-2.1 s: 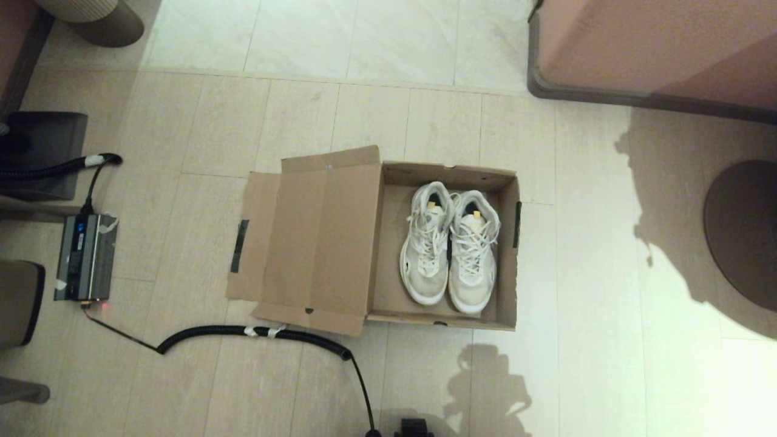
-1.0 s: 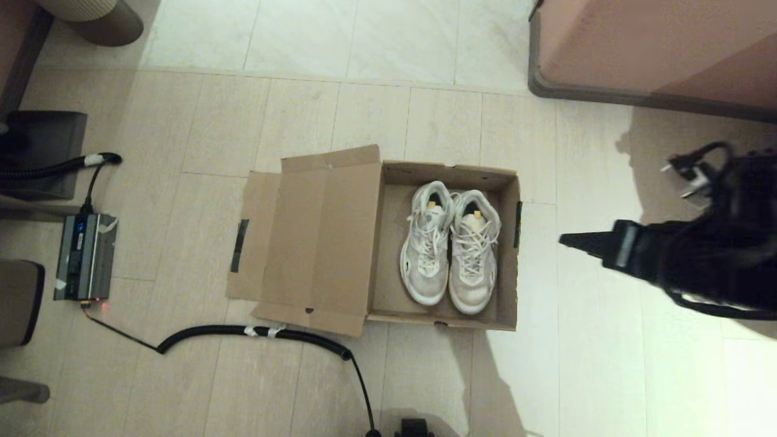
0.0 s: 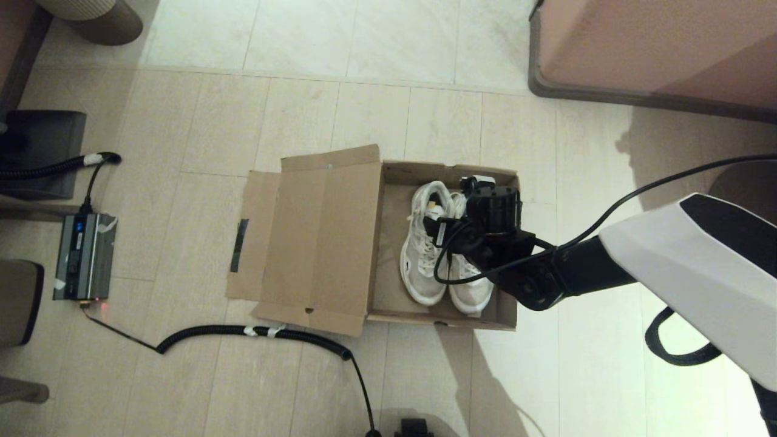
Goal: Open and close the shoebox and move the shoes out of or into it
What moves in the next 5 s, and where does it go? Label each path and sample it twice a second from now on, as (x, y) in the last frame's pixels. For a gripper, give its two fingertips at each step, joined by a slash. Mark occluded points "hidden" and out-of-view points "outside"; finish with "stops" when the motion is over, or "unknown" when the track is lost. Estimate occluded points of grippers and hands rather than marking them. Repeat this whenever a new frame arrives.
white sneaker with black side mark: (426, 244) (426, 244) (427, 244) (429, 244) (429, 225) (436, 183) (497, 107) (592, 119) (612, 169) (592, 210) (577, 227)
white sneaker: (474, 252) (474, 252) (474, 251) (475, 250) (476, 231) (487, 190) (554, 124) (653, 139) (668, 182) (640, 218) (622, 236)
robot's right gripper: (426, 217)/(469, 222) (436, 213)/(480, 218) (431, 200)/(466, 203) (443, 208)/(456, 209) (448, 192)/(460, 193) (461, 147)/(474, 149) (532, 68)/(547, 71) (674, 59)/(690, 62) (673, 142)/(688, 143) (638, 189)/(650, 189) (618, 207)/(629, 208)

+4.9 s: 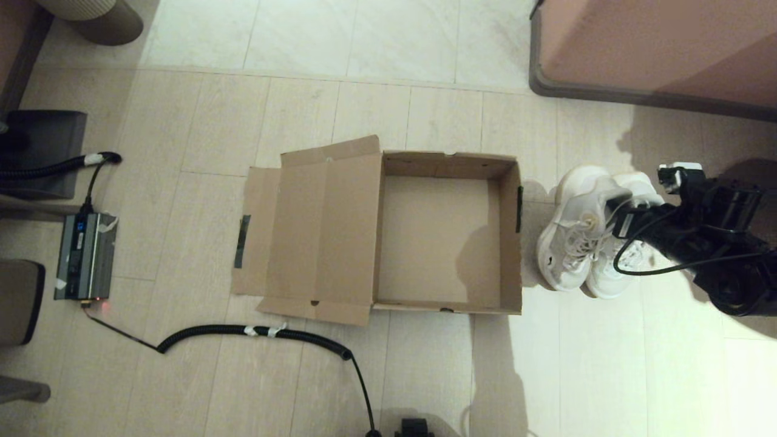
white sneaker with black side mark: (578, 226) (575, 231) (567, 233) (558, 234) stops
robot's left gripper: outside outside outside outside outside outside outside outside outside (97, 270)/(153, 237) (154, 265)/(187, 241)
robot's right gripper: (621, 203)/(632, 203) (616, 207)/(627, 208) (606, 212)/(635, 214) (605, 212)/(642, 215) (647, 215)/(650, 215) (737, 295)/(740, 295) outside outside outside outside outside

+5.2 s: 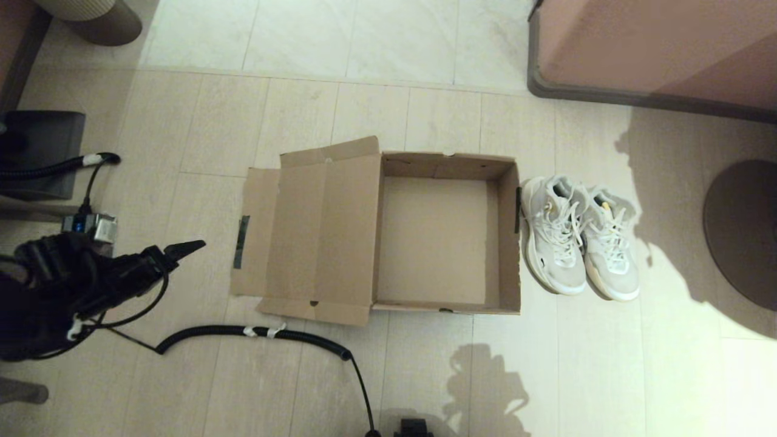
brown cardboard shoebox with hinged lid: (378, 231) (378, 231) (378, 231) (378, 231) (378, 231) (382, 231) (390, 230) (390, 229) (377, 225) (365, 216) (355, 209)
robot's left gripper: (167, 257)/(196, 239) (219, 239)/(244, 230) (232, 233)/(257, 227) (223, 226)/(249, 221) (226, 230)/(252, 224) (236, 233)/(261, 227) (245, 232)/(260, 228) (249, 232)/(249, 231) (227, 214)/(228, 214) (212, 192)/(213, 192) (192, 173)/(193, 173)
robot's right gripper: outside outside outside outside outside outside outside outside outside outside (628, 304)/(630, 304)

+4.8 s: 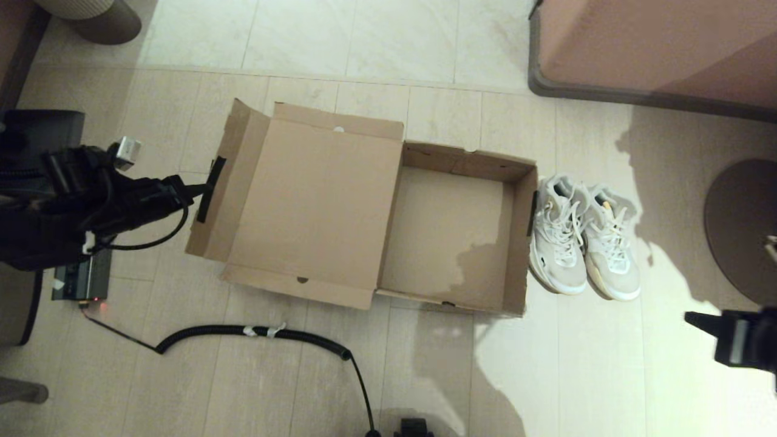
brown cardboard shoebox with hinged lid: (358, 211) (350, 206) (340, 199) (317, 187) (290, 174) (282, 169) (322, 182) (349, 199) (371, 222) stops
robot's left gripper: (200, 179)/(201, 179) (183, 167)/(184, 166) (170, 153)/(171, 152) (145, 127)/(146, 126) (132, 94)/(134, 93) (150, 73)/(151, 71) (237, 89)/(239, 87) (256, 139)/(277, 111) (237, 171)/(273, 136) (232, 212)/(272, 181) (236, 204)/(258, 177)
robot's right gripper: (688, 314)/(691, 314) (575, 300)/(576, 300) (527, 274)/(529, 274) (501, 276)/(502, 277) (481, 267)/(482, 267) (449, 257)/(450, 258) (425, 267)/(426, 267) (426, 269)/(427, 269) (508, 267)/(509, 267) (630, 243)/(632, 243) (646, 223)/(648, 223)

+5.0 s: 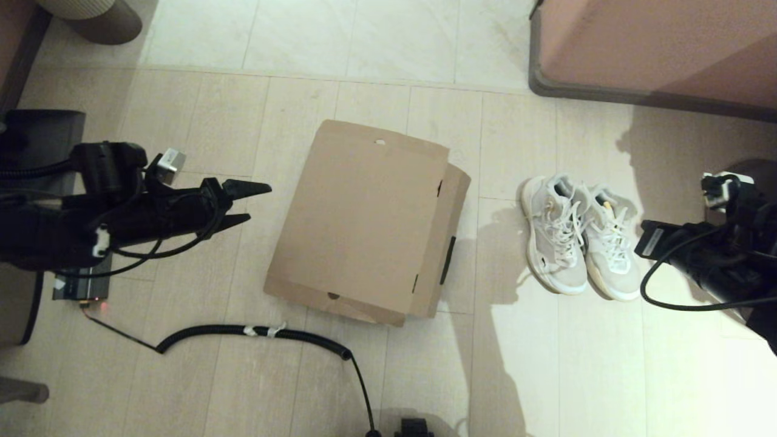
brown cardboard shoebox with hinged lid: (368, 223) (368, 223) (376, 224) (396, 227) (410, 230) (417, 231) stops
robot's left gripper: (236, 204)/(258, 177) (254, 175)/(258, 170) (293, 200)/(294, 199) (307, 211)/(308, 210) (325, 222)/(326, 222) (329, 223)/(329, 222) (302, 216)/(303, 215) (187, 200)/(189, 199) (41, 316)/(44, 316) outside outside
robot's right gripper: (646, 223)/(648, 223) (663, 234)/(665, 234) (675, 244)/(678, 244) (675, 250)/(678, 250) (679, 255)/(682, 255) (683, 264)/(685, 264) (699, 283)/(701, 283) (747, 332)/(749, 332) outside outside outside

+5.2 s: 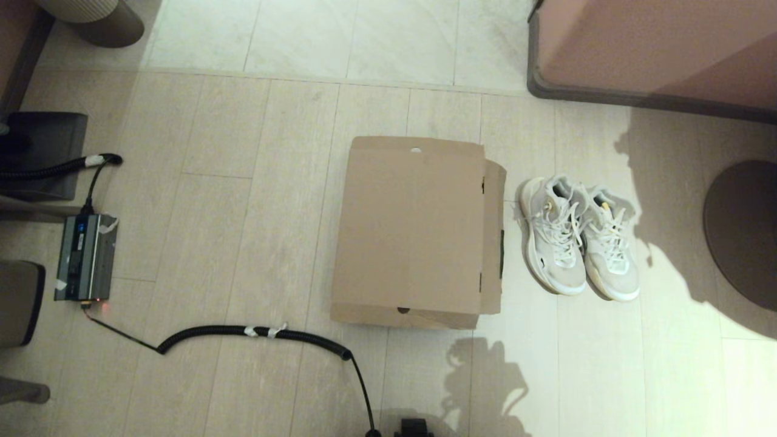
brown cardboard shoebox with hinged lid: (418, 232) (418, 232) (418, 232) (418, 232) (418, 232) (418, 232) (418, 230) (420, 225) (419, 220) (418, 215) (418, 210)
robot's right gripper: outside (739, 336)/(741, 336) (575, 281)/(577, 283) (512, 240)/(524, 254) (498, 232)/(510, 251) (494, 229)/(503, 251) (506, 208)/(504, 239) (516, 194)/(509, 230) (530, 169)/(515, 211) (541, 136)/(516, 185) (535, 105)/(500, 162)

